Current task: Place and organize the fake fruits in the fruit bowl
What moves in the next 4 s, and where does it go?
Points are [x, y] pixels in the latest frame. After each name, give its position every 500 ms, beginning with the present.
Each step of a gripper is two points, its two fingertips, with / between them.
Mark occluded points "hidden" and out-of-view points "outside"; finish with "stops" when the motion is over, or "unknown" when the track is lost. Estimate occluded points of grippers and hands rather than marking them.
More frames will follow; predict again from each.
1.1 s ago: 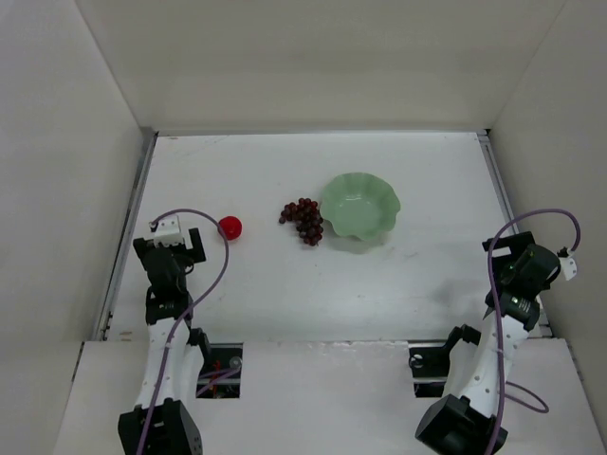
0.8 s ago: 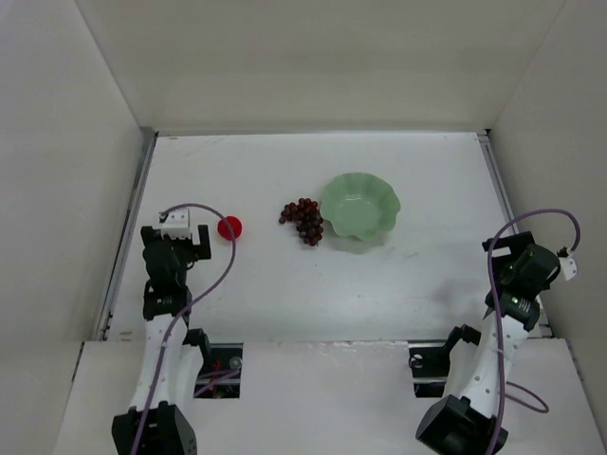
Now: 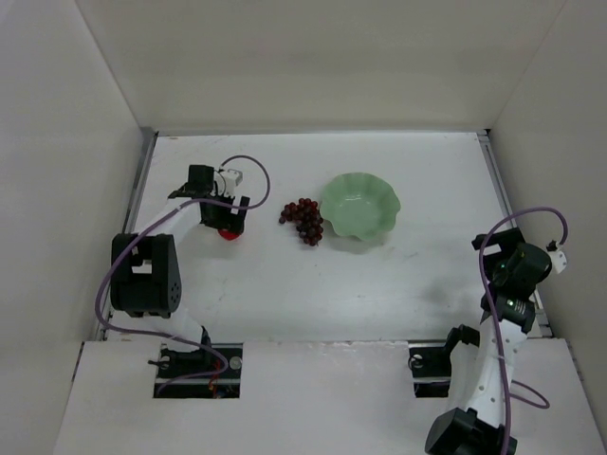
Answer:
red pomegranate: [230, 227] [272, 205] [355, 180] [361, 203] [351, 213] [348, 216] [347, 215] [344, 212] [343, 211]
dark red grape bunch: [304, 220] [304, 220] [304, 220] [304, 220] [304, 221] [297, 218] [322, 177] [360, 199] [363, 201]
robot's left gripper: [216, 222]/[242, 229] [245, 203]/[261, 213] [345, 171]/[364, 195] [293, 145]/[320, 162] [288, 199]/[312, 208] [293, 206]/[295, 207] [339, 159]/[342, 161] [347, 169]/[366, 194] [263, 128]/[293, 140]
robot's right gripper: [480, 235]/[494, 264] [478, 235]/[492, 263] [469, 232]/[485, 259] [460, 237]/[477, 262] stops

